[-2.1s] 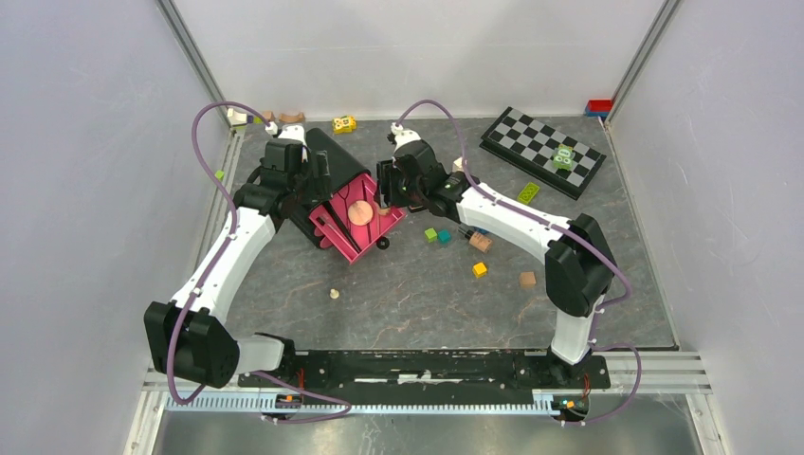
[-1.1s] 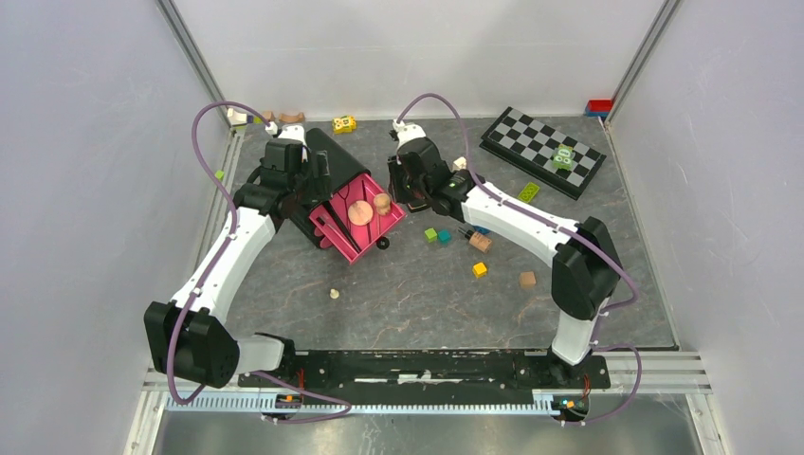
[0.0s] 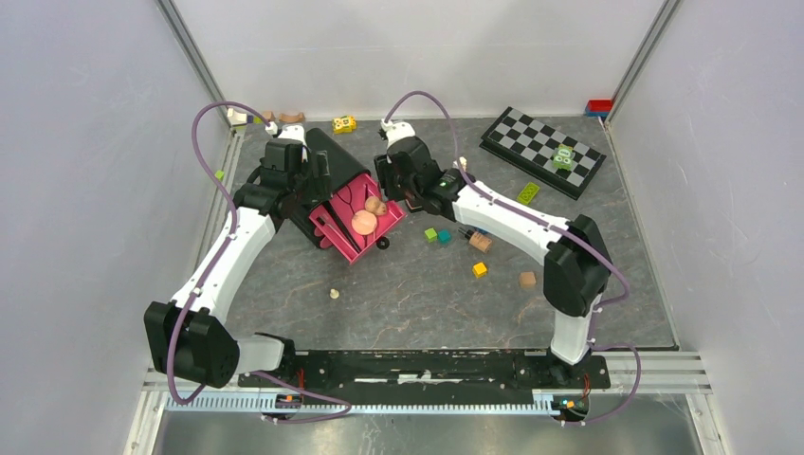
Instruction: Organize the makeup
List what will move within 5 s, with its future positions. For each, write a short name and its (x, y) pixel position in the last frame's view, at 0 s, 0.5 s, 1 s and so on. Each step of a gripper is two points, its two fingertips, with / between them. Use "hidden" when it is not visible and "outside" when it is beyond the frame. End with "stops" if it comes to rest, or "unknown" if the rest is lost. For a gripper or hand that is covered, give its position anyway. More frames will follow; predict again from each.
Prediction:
robot's right gripper: (380, 186)/(394, 182) (400, 205)/(412, 201) (371, 198)/(389, 190) (369, 205)/(383, 199) (374, 203)/(378, 201) (361, 203)/(364, 200) (351, 187)/(354, 183) (349, 204)/(354, 195) (345, 210)/(354, 192) (384, 204)/(401, 192) (421, 253)/(425, 252)

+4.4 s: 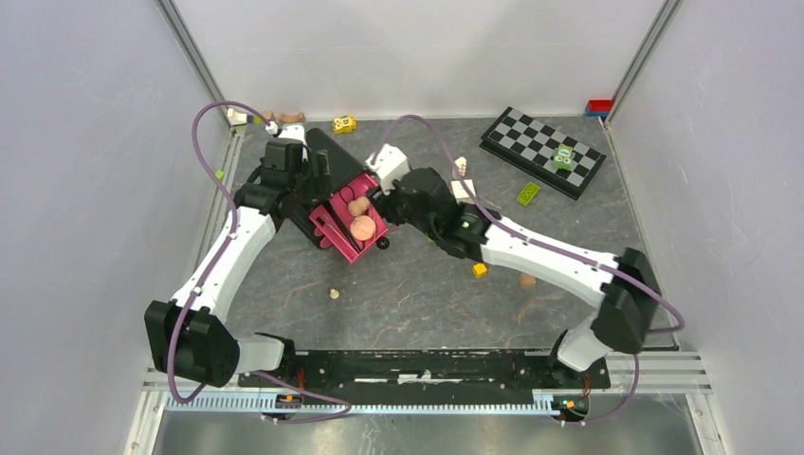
round peach powder puff: (363, 227) (363, 227) (363, 227) (358, 224) (349, 216) (340, 207) (334, 201) hidden hidden hidden hidden
pink drawer with black knob: (357, 217) (357, 217) (357, 217) (355, 216) (350, 212) (345, 206) (342, 203) (338, 199) stops
robot's right gripper: (375, 200)/(392, 186) (425, 253)/(430, 252) (397, 251)/(398, 251) (381, 243)/(381, 243) (370, 227)/(370, 227) (362, 210)/(363, 210) (361, 204)/(361, 204) (351, 195)/(352, 195) (347, 193)/(348, 193) (369, 206)/(374, 207) (367, 214)/(375, 218)

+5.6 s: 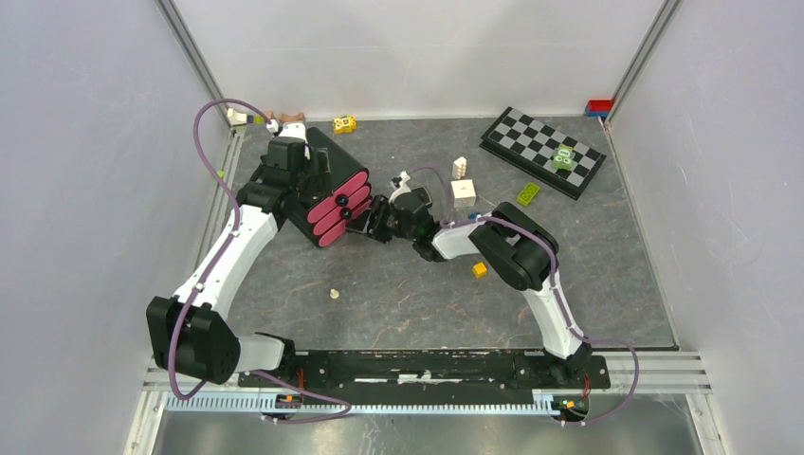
pink drawer with black knob: (343, 222) (344, 223) (348, 227) (350, 228) (352, 230) (353, 231) (353, 231) (357, 234) stops
robot's right gripper: (348, 225)/(357, 229) (349, 227)/(353, 229) (368, 243)/(372, 244) (383, 256)/(387, 257) (367, 241)/(380, 244) (361, 220)/(384, 227) (362, 221)/(387, 229) (380, 231)/(398, 236) (383, 234)/(407, 239) (428, 191)/(461, 189) (456, 193)/(485, 185)

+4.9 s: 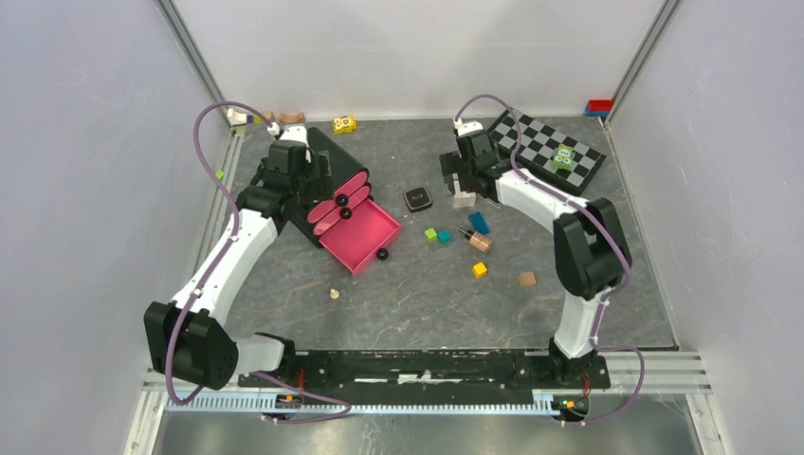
small white box: (464, 192) (466, 195) hidden hidden (366, 222) (366, 225) (368, 220) stops
robot's right gripper: (454, 185)/(485, 178) (459, 194)/(477, 189) (457, 196)/(476, 191) (389, 209)/(404, 196) (361, 222)/(374, 208) (357, 226)/(377, 207) (375, 210)/(386, 201) (383, 214)/(389, 209) (378, 223)/(384, 218) stops

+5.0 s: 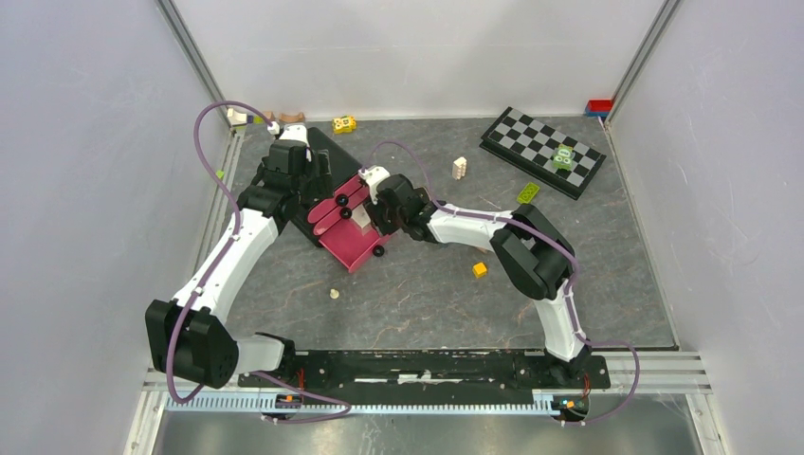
small white box: (364, 217) (364, 217) (365, 218) (366, 219) (366, 219) (366, 219) (366, 221) (366, 222) (366, 222) (375, 211) (437, 194)
robot's right gripper: (372, 225)/(380, 219) (371, 226)/(381, 219) (382, 231)/(391, 223) (393, 248)/(409, 236) (386, 257)/(404, 242) (363, 224)/(384, 201) (361, 231)/(381, 208) (354, 225)/(373, 204) (357, 223)/(370, 209) (361, 215)/(375, 201) (436, 194)/(454, 188)

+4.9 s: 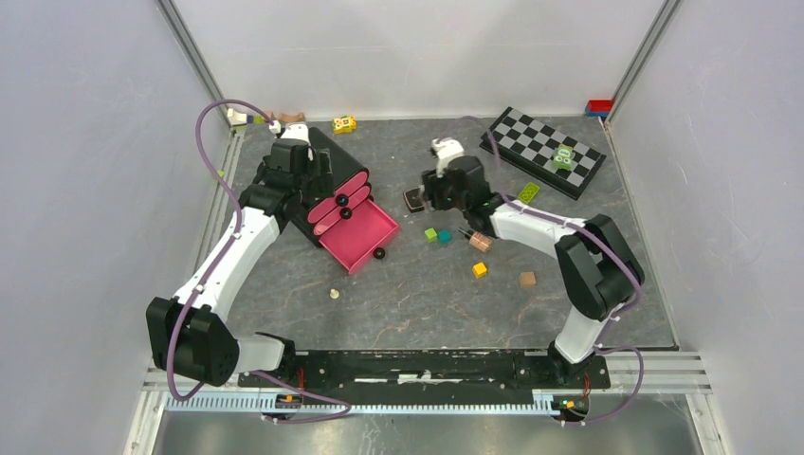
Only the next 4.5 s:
small white box: (432, 194) (470, 199) stops
black square compact: (417, 199) (417, 199) (417, 199) (417, 199) (417, 199) (417, 201) (416, 204) (397, 212) (377, 223) (371, 234)
robot's right gripper: (423, 195)/(441, 188) (459, 194)/(478, 189) (453, 189)/(482, 182) (410, 173)/(438, 159) (409, 196)/(435, 183) (402, 202)/(428, 190) (407, 206)/(430, 196) (404, 204)/(425, 194) (362, 224)/(380, 209) (362, 234)/(379, 220)

